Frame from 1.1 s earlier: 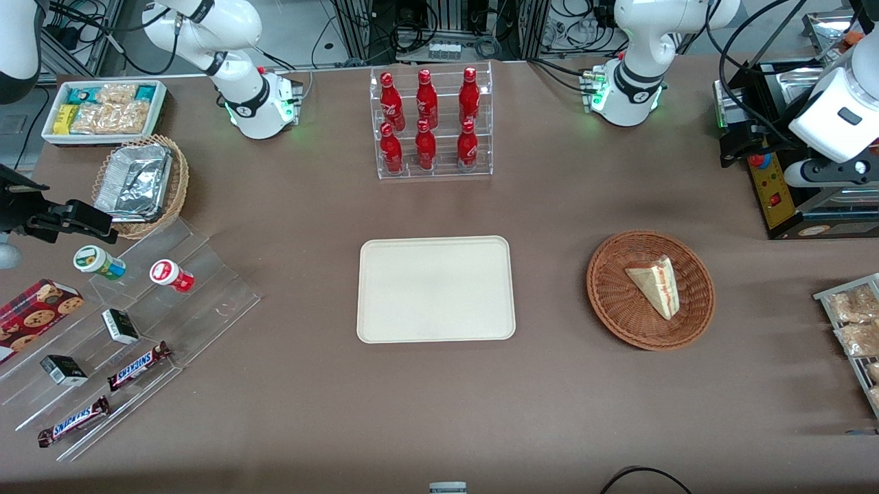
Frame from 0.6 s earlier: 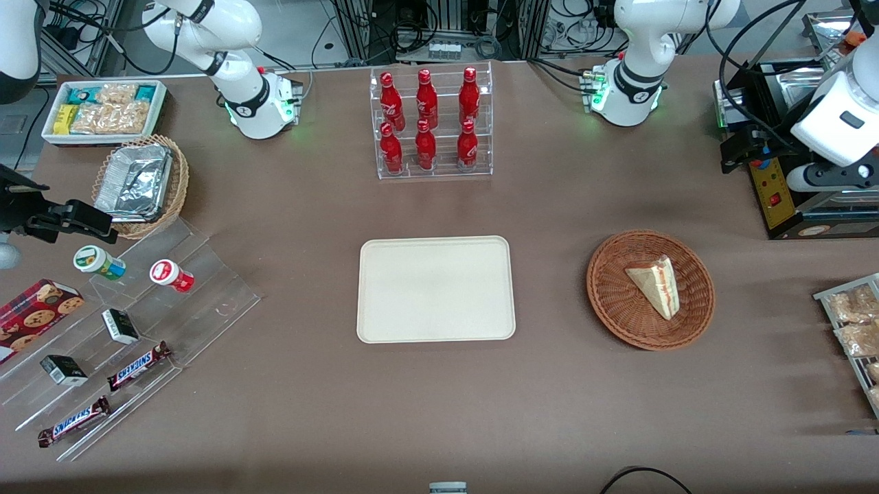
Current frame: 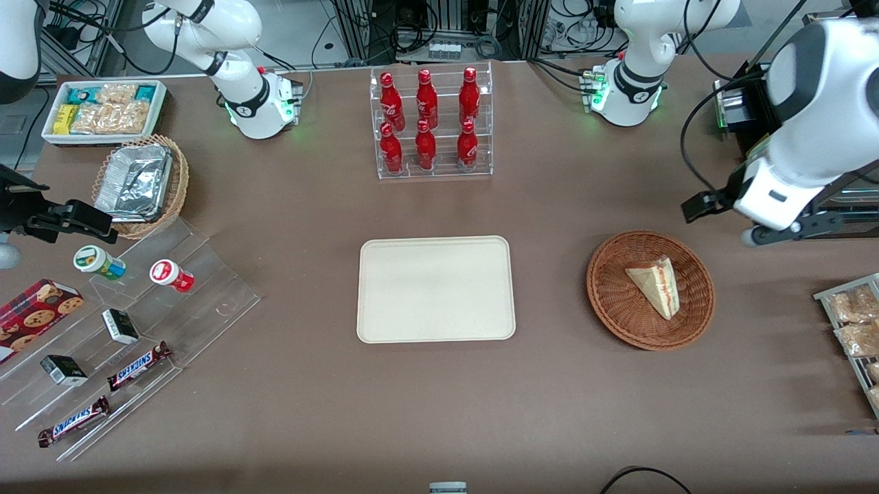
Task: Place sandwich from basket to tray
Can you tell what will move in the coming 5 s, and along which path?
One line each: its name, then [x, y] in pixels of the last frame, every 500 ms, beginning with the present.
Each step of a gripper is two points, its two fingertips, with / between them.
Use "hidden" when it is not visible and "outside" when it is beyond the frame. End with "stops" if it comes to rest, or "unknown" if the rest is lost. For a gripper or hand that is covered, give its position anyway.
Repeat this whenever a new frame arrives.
wrapped triangular sandwich: [657, 285] [657, 285] [657, 285] [657, 285] [657, 285] [657, 285] [658, 286] [660, 287] [614, 280] [532, 279] [476, 282]
gripper: [689, 218]/[736, 207] [668, 244]/[707, 230] [669, 259]/[701, 240] [660, 267]/[690, 247] [653, 273]/[683, 254] [649, 279]/[677, 259] [650, 278]/[660, 269] [656, 277]/[663, 271] [617, 265]/[623, 263] [524, 251]/[531, 251] [474, 264]/[480, 264]

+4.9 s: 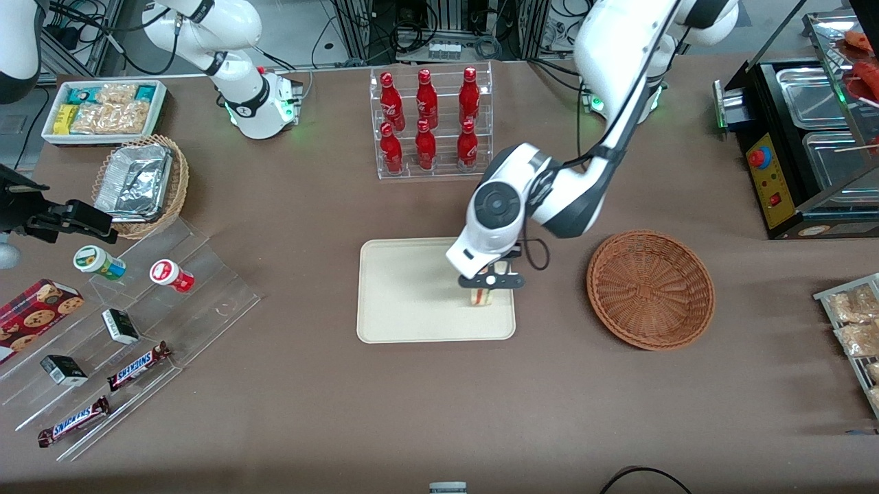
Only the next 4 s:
wrapped triangular sandwich: [481, 280] [464, 289] stops
gripper: [484, 259]/[490, 259] [463, 273]/[469, 273] [462, 276]/[472, 275] [446, 277]/[480, 273] [450, 283]/[490, 277] [505, 293]/[549, 279] [583, 283]/[629, 265] [680, 221]/[730, 208] [690, 170]/[744, 160]

